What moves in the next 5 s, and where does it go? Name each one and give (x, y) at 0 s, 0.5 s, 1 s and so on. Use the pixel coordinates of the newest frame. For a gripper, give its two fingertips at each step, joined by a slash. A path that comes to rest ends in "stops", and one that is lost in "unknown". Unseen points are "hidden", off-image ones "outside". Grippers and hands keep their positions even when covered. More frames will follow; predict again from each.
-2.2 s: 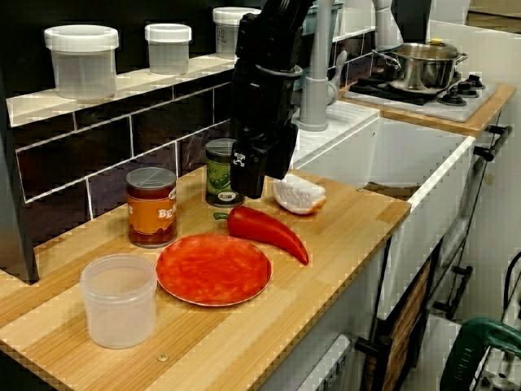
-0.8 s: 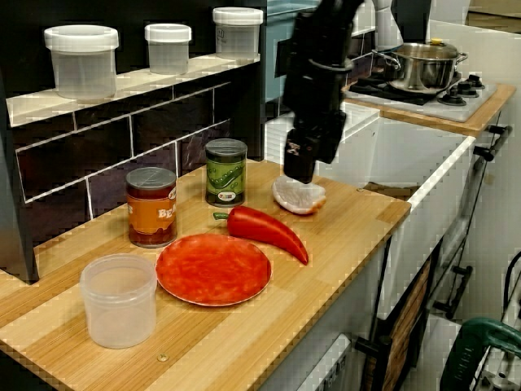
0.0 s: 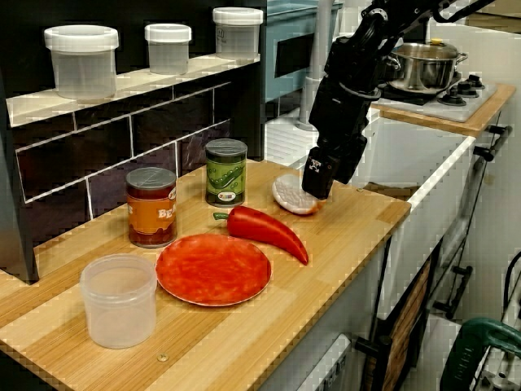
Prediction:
white cheese wedge: (299, 194) (293, 190) (288, 186) (285, 185) (284, 185) (283, 185) (282, 182) (279, 176) (277, 170) (254, 166) (240, 190)
black robot gripper: (317, 195)/(341, 179) (303, 193)/(329, 179) (290, 192)/(316, 178) (282, 194)/(309, 180) (280, 197)/(307, 184) (275, 199)/(302, 185) (266, 194)/(293, 176) (265, 188)/(290, 170) (263, 182)/(287, 163) (238, 180)/(263, 157) (225, 206)/(252, 182)

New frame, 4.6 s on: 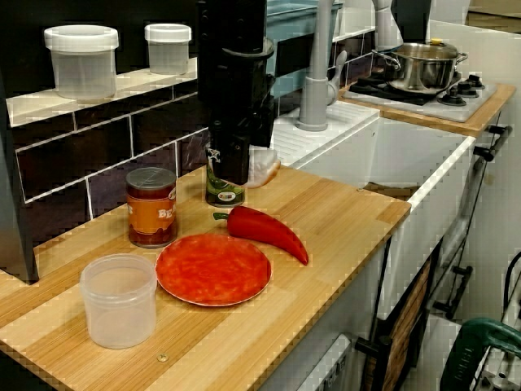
white cheese wedge: (249, 165) (238, 196) (227, 227) (216, 258) (214, 263) stops
black robot gripper: (233, 180)/(258, 156) (223, 213)/(250, 188) (213, 245)/(242, 220) (203, 278)/(234, 251) (193, 270)/(226, 241) (182, 259)/(217, 229) (170, 253)/(207, 222) (158, 248)/(198, 218) (150, 251)/(190, 221) (141, 254)/(182, 224) (133, 257)/(174, 226)

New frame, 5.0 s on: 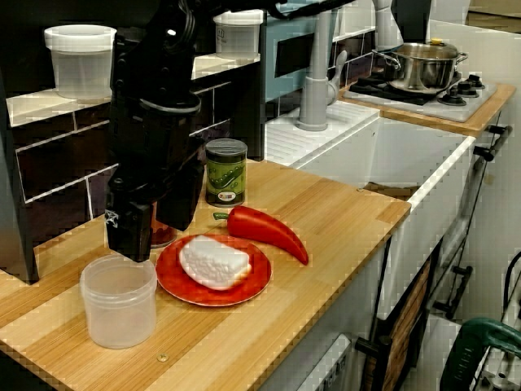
clear plastic cup: (120, 301) (120, 301) (121, 301) (121, 300) (121, 300) (121, 300) (122, 300) (123, 301) (125, 303) (127, 307) (130, 310)
black robot gripper: (133, 257)/(174, 226) (133, 260)/(175, 231) (134, 264)/(175, 235) (131, 265)/(172, 235) (125, 263)/(168, 234) (120, 263)/(164, 234) (120, 267)/(164, 238) (120, 269)/(164, 239) (120, 271)/(164, 241) (123, 275)/(167, 243) (126, 278)/(169, 245)

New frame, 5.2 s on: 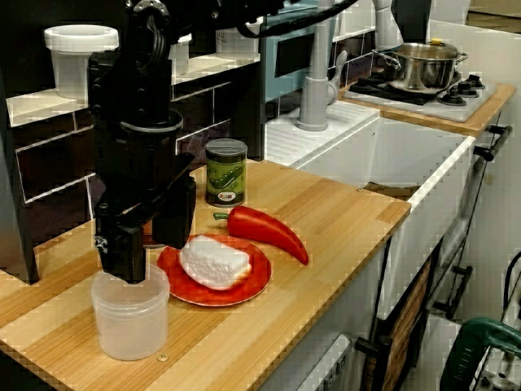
clear plastic cup: (131, 311) (131, 311) (131, 311) (131, 311) (131, 311) (131, 311) (131, 311) (131, 311) (131, 311) (131, 288) (131, 266)
black robot gripper: (127, 279)/(170, 245) (131, 274)/(173, 238) (132, 271)/(174, 234) (129, 272)/(172, 235) (128, 272)/(172, 236) (127, 274)/(171, 238) (127, 278)/(166, 245) (134, 284)/(164, 260) (142, 290)/(161, 275) (142, 266)/(160, 253) (142, 243)/(158, 231)

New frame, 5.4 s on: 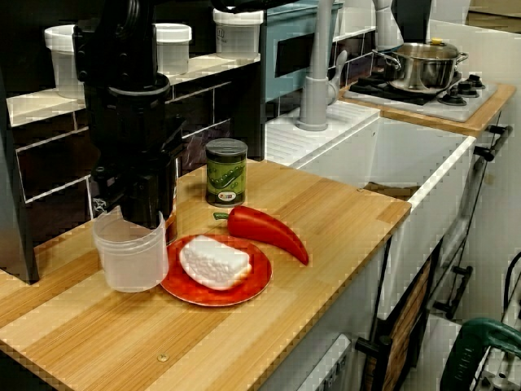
clear plastic cup: (131, 248) (166, 203) (203, 175) (246, 172) (288, 169) (304, 178) (321, 186) (327, 194) (327, 201) (326, 205) (326, 206)
black robot gripper: (142, 224)/(157, 213) (177, 181)/(191, 172) (215, 154)/(228, 147) (257, 153)/(269, 146) (299, 152)/(309, 145) (315, 161)/(325, 155) (331, 171)/(341, 165) (334, 179)/(349, 170) (328, 187)/(353, 173) (325, 184)/(354, 166) (316, 175)/(345, 154)

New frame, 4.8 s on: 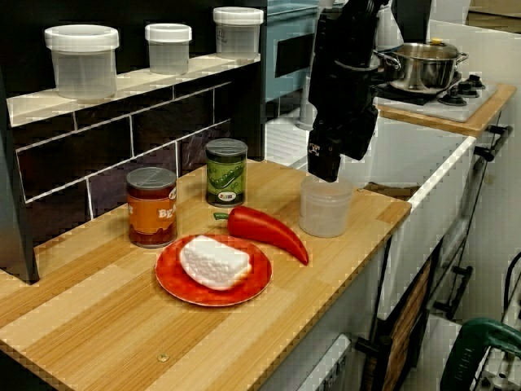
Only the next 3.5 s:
black robot gripper: (324, 178)/(353, 157) (305, 170)/(333, 148) (282, 169)/(311, 147) (256, 179)/(285, 157) (248, 190)/(278, 168) (246, 201)/(275, 180) (245, 213)/(275, 191) (244, 224)/(274, 203)

